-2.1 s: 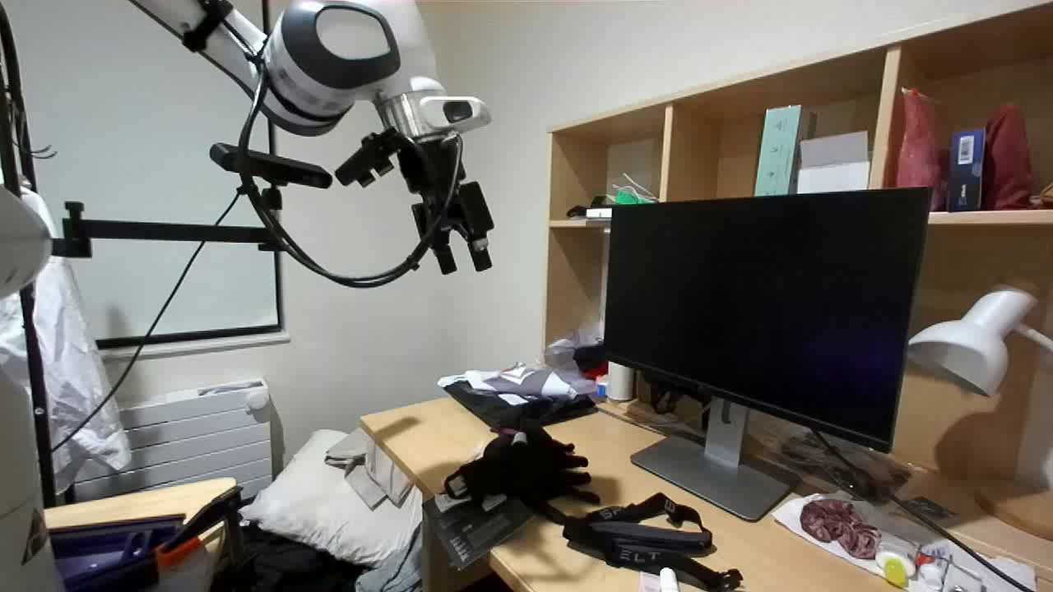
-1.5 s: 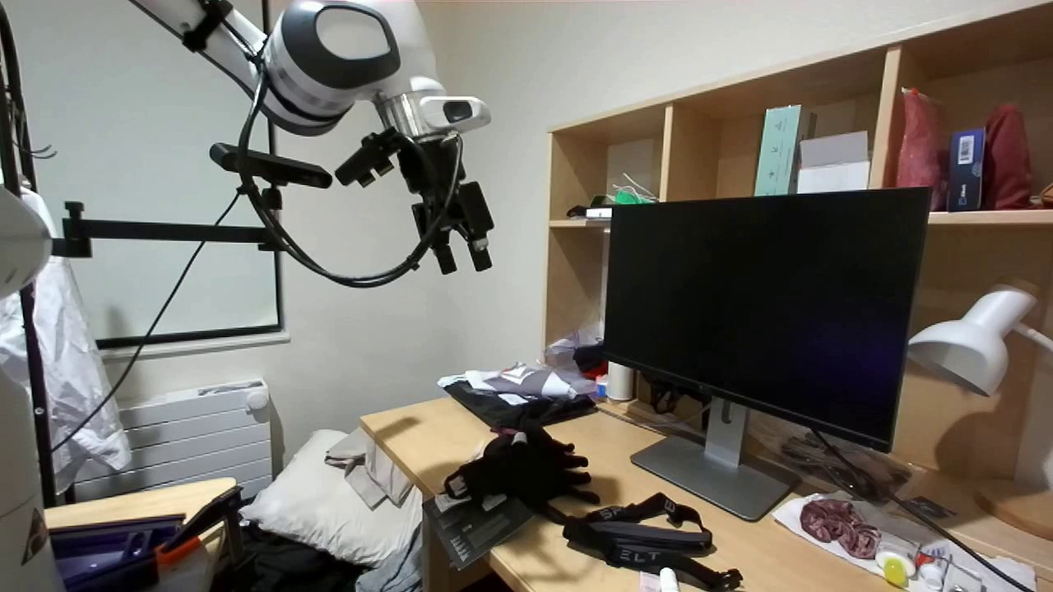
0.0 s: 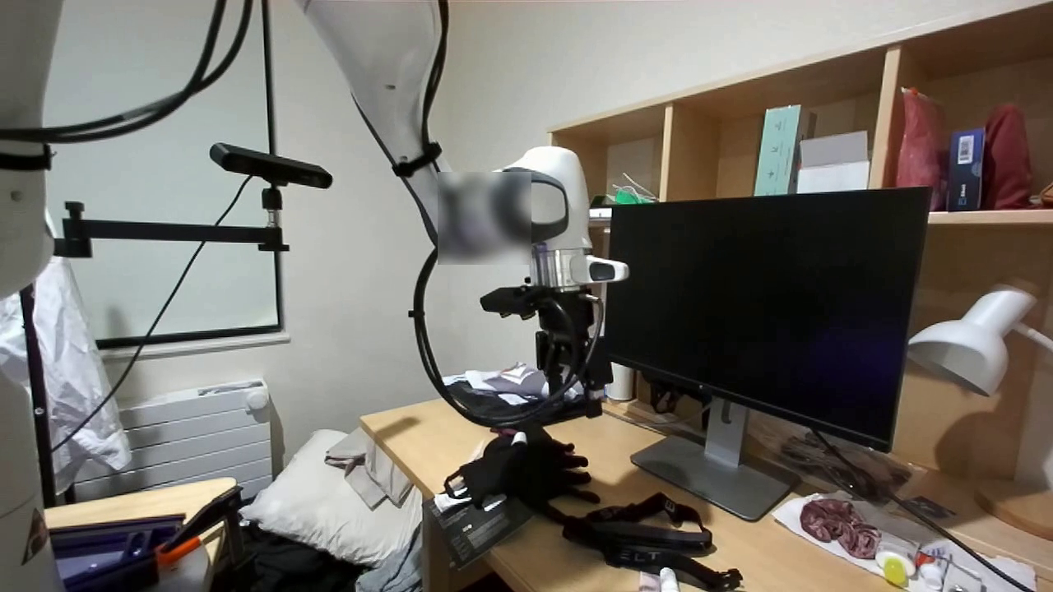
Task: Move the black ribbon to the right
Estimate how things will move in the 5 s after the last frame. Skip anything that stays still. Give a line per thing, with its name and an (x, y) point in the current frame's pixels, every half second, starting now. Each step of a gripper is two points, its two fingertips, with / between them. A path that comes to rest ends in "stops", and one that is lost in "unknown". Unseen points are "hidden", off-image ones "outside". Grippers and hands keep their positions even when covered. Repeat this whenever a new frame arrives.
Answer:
gripper: (592, 415)/(559, 401) (615, 461)/(588, 438) (625, 493)/(602, 465) (642, 529)/(621, 494) (652, 555)/(633, 514) (646, 548)/(630, 518) (638, 534)/(633, 524) (619, 509)/(617, 505) (603, 456)/(600, 453) (599, 456)/(586, 445) (598, 471)/(568, 446)

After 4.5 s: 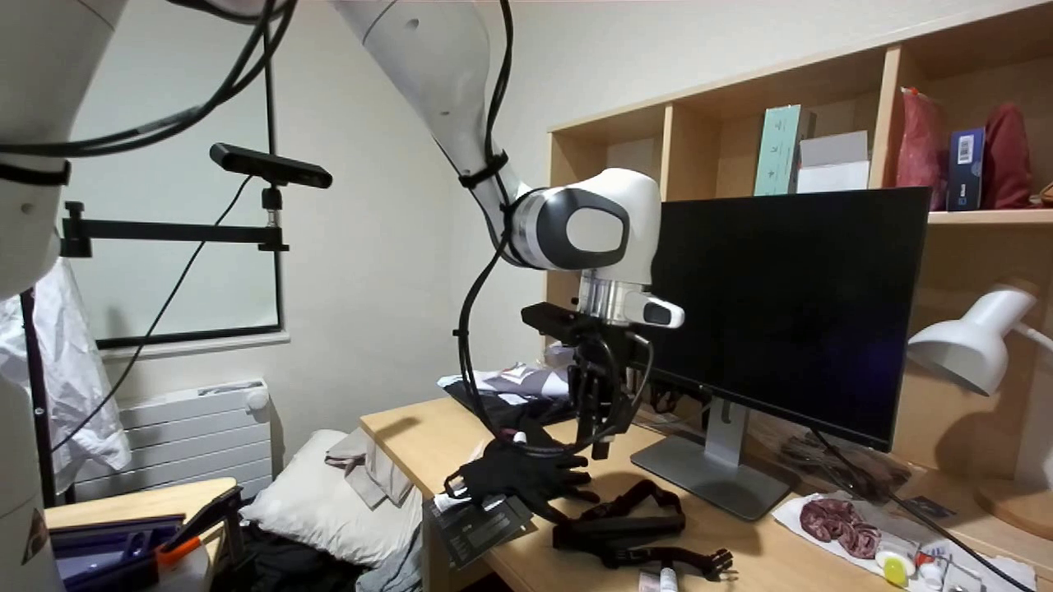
black ribbon strap: (632, 529) (632, 529) (632, 529) (632, 529) (633, 529) (635, 524) (625, 504) (610, 474) (602, 433) (617, 398) (648, 378)
gripper: (599, 458)/(584, 446) (599, 472)/(568, 446) (626, 514)/(590, 481) (643, 546)/(606, 510) (646, 569)/(611, 534) (644, 558)/(627, 540) (629, 539)/(625, 535) (615, 478)/(611, 474) (604, 431)/(599, 428) (629, 392)/(623, 389) (674, 339)/(666, 338)

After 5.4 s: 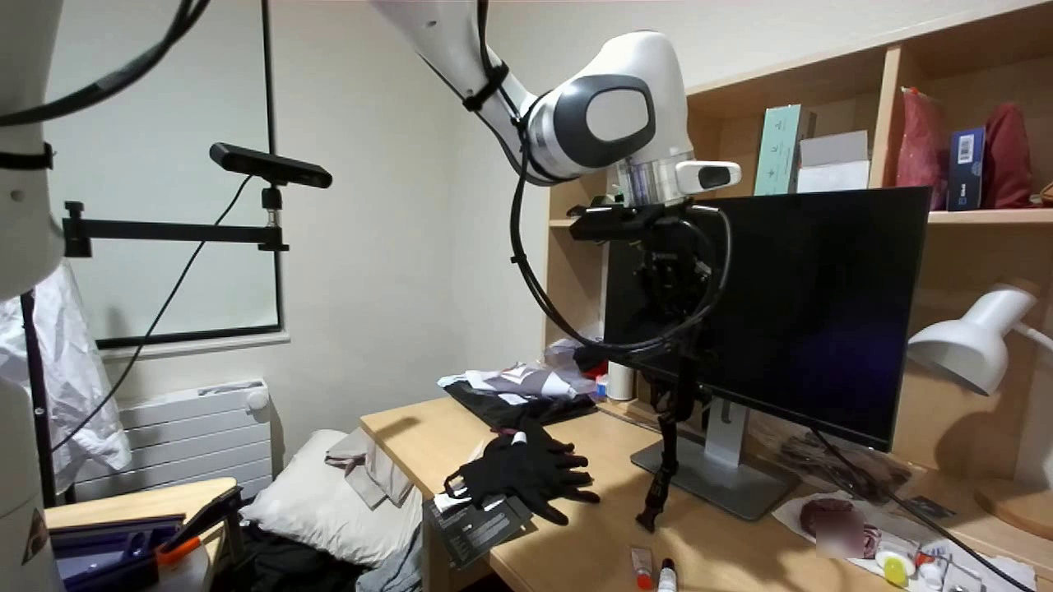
black ribbon strap: (668, 370) (730, 362) (818, 386) (868, 416) (901, 441) (941, 465) (966, 502) (951, 553) (932, 566) (908, 577) hidden
gripper: (687, 339)/(681, 337) (748, 303)/(741, 302) (831, 333)/(823, 331) (887, 388)/(879, 384) (887, 392)/(878, 388) (983, 411)/(976, 407) outside outside outside outside outside

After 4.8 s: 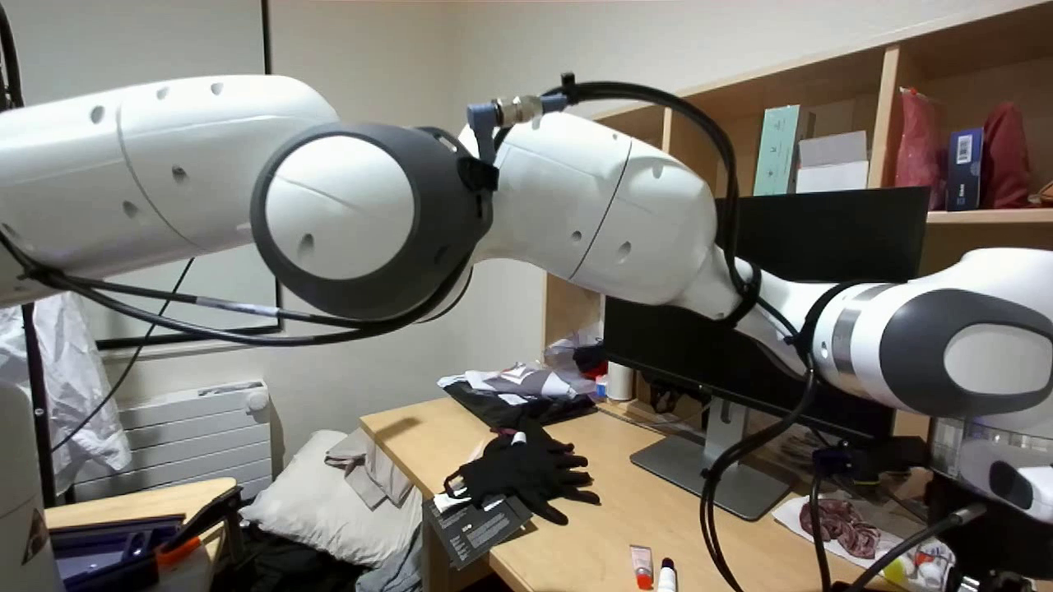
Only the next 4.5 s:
gripper: outside outside outside outside/(934, 566) (894, 553)/(879, 518) outside/(893, 561) outside/(866, 553) outside/(763, 560) outside/(713, 566) outside/(714, 553)

